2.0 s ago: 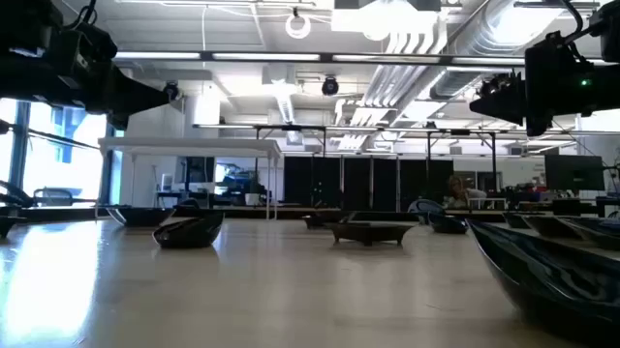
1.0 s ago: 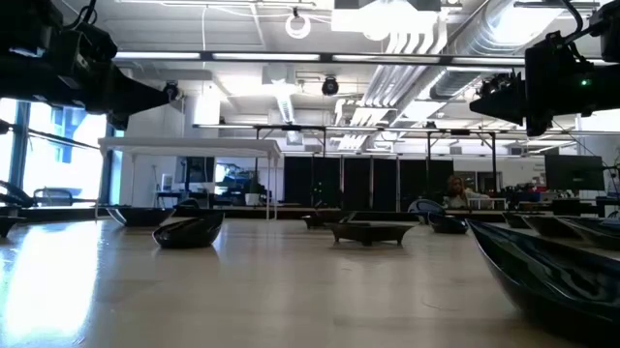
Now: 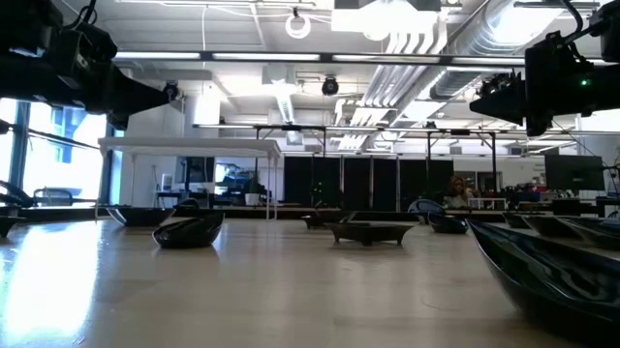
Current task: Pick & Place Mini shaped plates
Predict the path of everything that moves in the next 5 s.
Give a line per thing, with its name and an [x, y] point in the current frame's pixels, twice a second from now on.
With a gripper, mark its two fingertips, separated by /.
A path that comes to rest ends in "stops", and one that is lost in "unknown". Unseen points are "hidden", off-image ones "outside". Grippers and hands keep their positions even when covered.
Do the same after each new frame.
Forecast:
robot's left gripper: [168, 105]/[168, 104] [168, 105]/[168, 104] [168, 104]/[168, 104] [169, 101]/[168, 101] [161, 144]/[161, 143] [157, 166]/[160, 160] [146, 205]/[148, 203] [145, 207]/[146, 206] [144, 190]/[145, 190] [139, 209]/[139, 211] [133, 217]/[132, 217]

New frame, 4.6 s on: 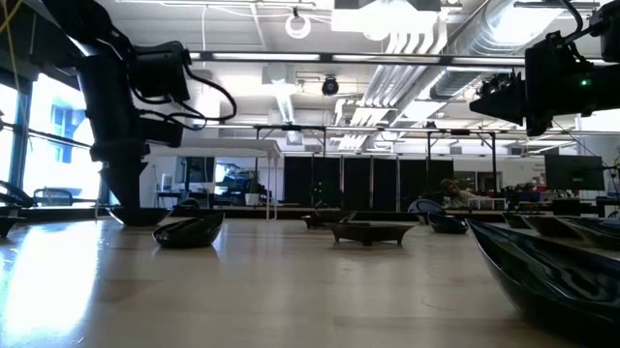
black boat-shaped plate: [139, 217] [134, 218] [128, 219] [46, 222] [2, 221] hidden hidden hidden hidden hidden hidden
robot's left gripper: [137, 212]/[136, 214] [134, 217]/[134, 217] [90, 217]/[90, 217] outside outside outside outside stops

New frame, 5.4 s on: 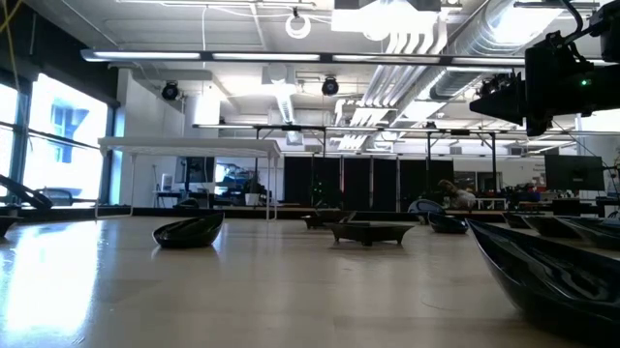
black boat-shaped plate: hidden hidden hidden hidden [159, 29] [171, 47] [191, 76] [205, 104] [193, 129] [192, 134] [190, 138]
robot's left gripper: outside outside outside outside outside [219, 50]/[219, 50] [218, 75]/[218, 75] [197, 108]/[197, 108] [186, 130]/[186, 130] stops

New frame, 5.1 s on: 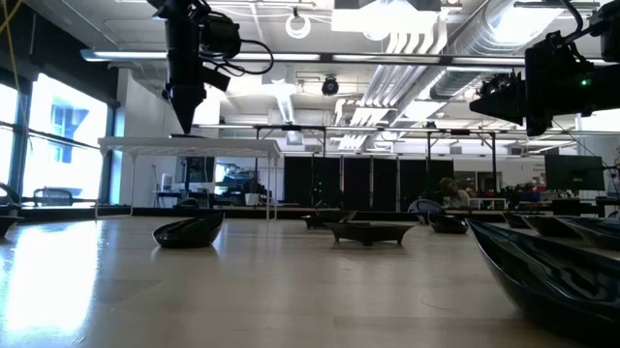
small black teardrop dish: [448, 223] [448, 223] [448, 223] [448, 223] [448, 223] [448, 223] [448, 223] [448, 223] [447, 223] [443, 218] [414, 198]
robot's left gripper: [187, 129]/[188, 131] [226, 96]/[228, 95] [271, 98]/[272, 96] [265, 89]/[265, 89] [263, 95]/[263, 95] [263, 96]/[263, 95] [263, 98]/[263, 97] [264, 98]/[263, 98] [264, 98]/[263, 98] [262, 102]/[262, 102] [260, 112]/[260, 111]
robot's right gripper: [470, 107]/[470, 108] [470, 107]/[470, 108] [470, 107]/[470, 108] [470, 107]/[470, 108] [470, 106]/[470, 107] [470, 104]/[470, 105] [462, 119]/[462, 119] [456, 160]/[460, 164] [449, 210]/[454, 213] [444, 224]/[445, 224] [407, 174]/[407, 174]

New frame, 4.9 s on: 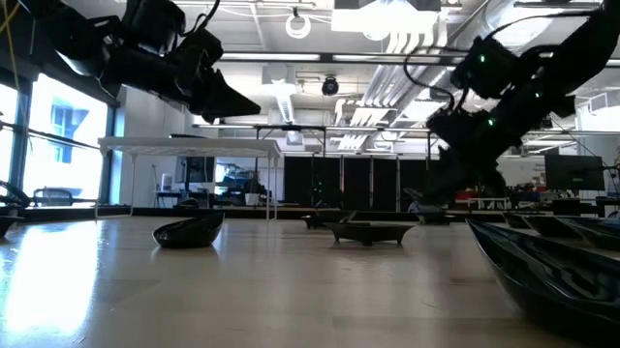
small black teardrop dish: [427, 197] [359, 204] [292, 210] [224, 217] stops
robot's left gripper: [260, 110]/[260, 110] [257, 109]/[257, 108] [236, 101]/[236, 100] [235, 103]/[235, 103] [233, 108]/[233, 107] [229, 118]/[229, 118] [215, 134]/[216, 133] [203, 148]/[206, 142] [205, 138]/[210, 132] [215, 144]/[219, 139] [219, 140]/[219, 140]
robot's right gripper: [422, 193]/[422, 193] [320, 145]/[320, 145] [243, 185]/[244, 185] [232, 203]/[235, 204] [245, 154]/[248, 155] [327, 134]/[327, 134] [357, 129]/[358, 129] [363, 134]/[363, 134] stops

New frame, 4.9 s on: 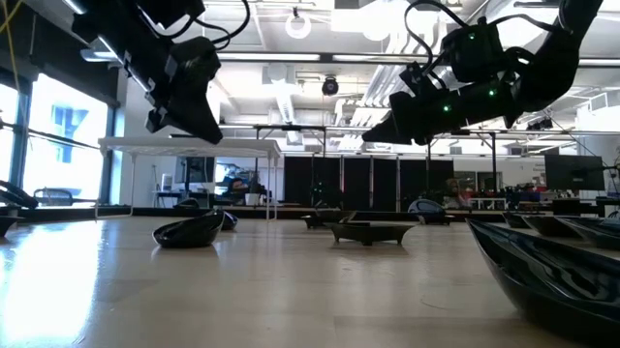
small black teardrop dish: [222, 220] [222, 220] [222, 220] [222, 220] [222, 220] [222, 220] [222, 220] [222, 220] [222, 220] [222, 220] [221, 196]
robot's left gripper: [219, 140]/[220, 139] [216, 159]/[218, 157] [213, 163]/[220, 157] [213, 166]/[220, 161] [215, 168]/[222, 163] [211, 185]/[219, 181] [204, 200]/[214, 197] [202, 199]/[212, 197] [204, 212]/[213, 211] [203, 222]/[212, 222] [212, 200]/[212, 200]

